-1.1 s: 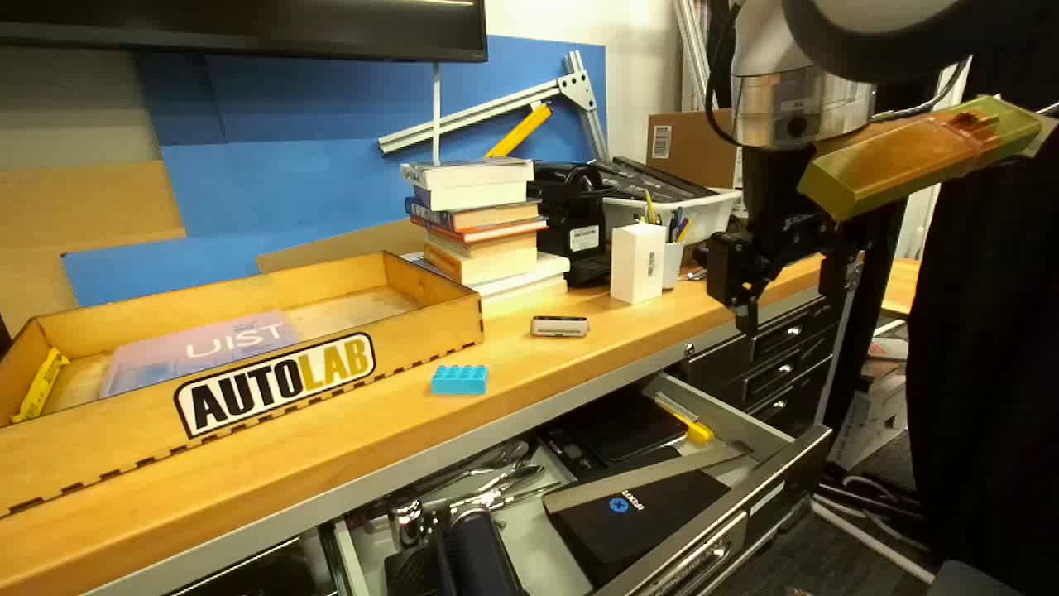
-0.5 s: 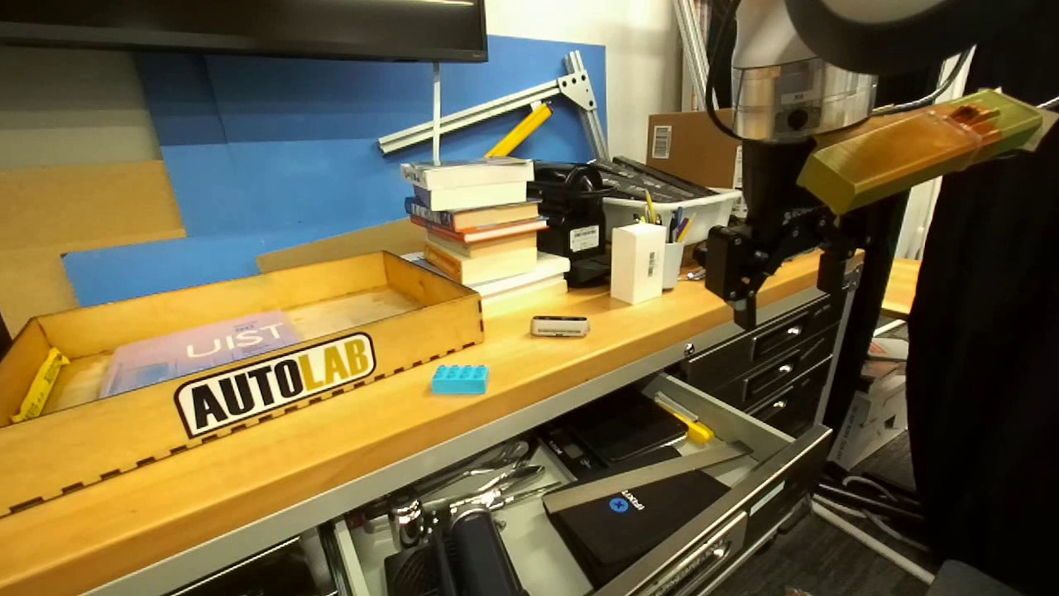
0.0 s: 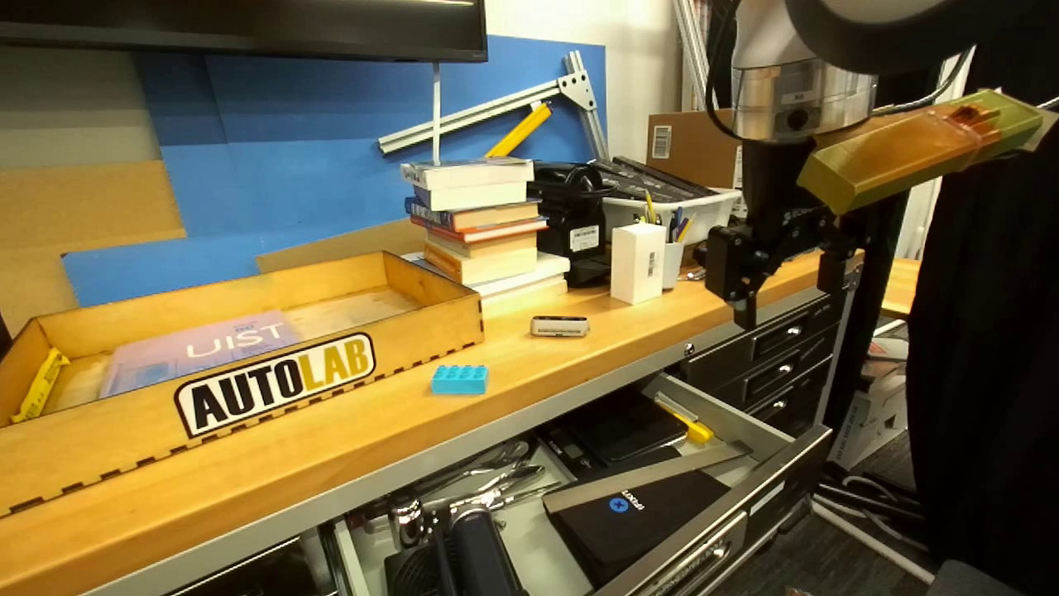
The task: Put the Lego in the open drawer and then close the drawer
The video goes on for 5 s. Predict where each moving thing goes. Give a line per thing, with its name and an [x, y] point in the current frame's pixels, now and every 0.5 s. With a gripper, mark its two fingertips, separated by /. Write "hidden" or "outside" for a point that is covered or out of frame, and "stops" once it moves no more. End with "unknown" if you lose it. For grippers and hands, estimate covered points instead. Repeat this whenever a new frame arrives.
blue Lego brick: [460, 381] [460, 381] [460, 381] [460, 381] [461, 380] [482, 392] [543, 433] [604, 473] [640, 497] stops
gripper: [825, 291]/[748, 325] [699, 267]/[638, 296] [554, 307]/[502, 334] [506, 346]/[461, 380] [495, 360]/[456, 398] [476, 371]/[459, 387] [516, 381]/[501, 397] [627, 458]/[608, 476] [681, 479]/[633, 506] [689, 441]/[617, 456] [743, 464]/[665, 486]

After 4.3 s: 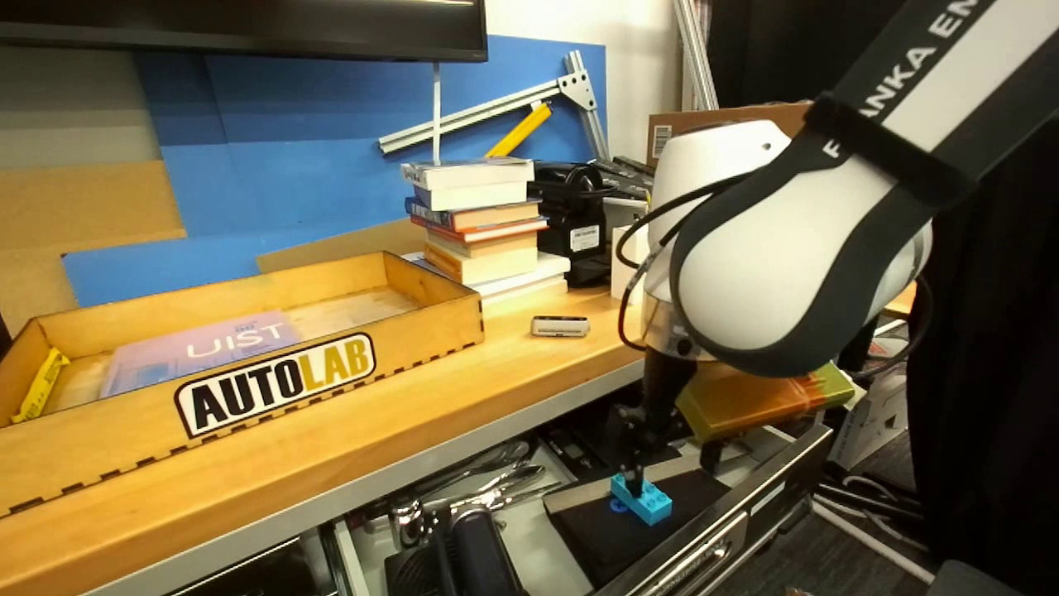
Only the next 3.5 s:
blue Lego brick: [640, 497] [640, 497] [640, 497] [640, 496] [627, 484] [584, 449] hidden hidden
black metal tool drawer: [596, 505] [596, 505] [596, 505] [595, 505] [581, 502] [538, 496] [510, 482] [506, 480]
gripper: [705, 473]/[636, 496] [715, 434]/[638, 451] [801, 524]/[729, 562] [788, 589]/outside [758, 581]/outside [691, 506]/[633, 550] [599, 426]/[551, 474] [602, 401]/[545, 442]

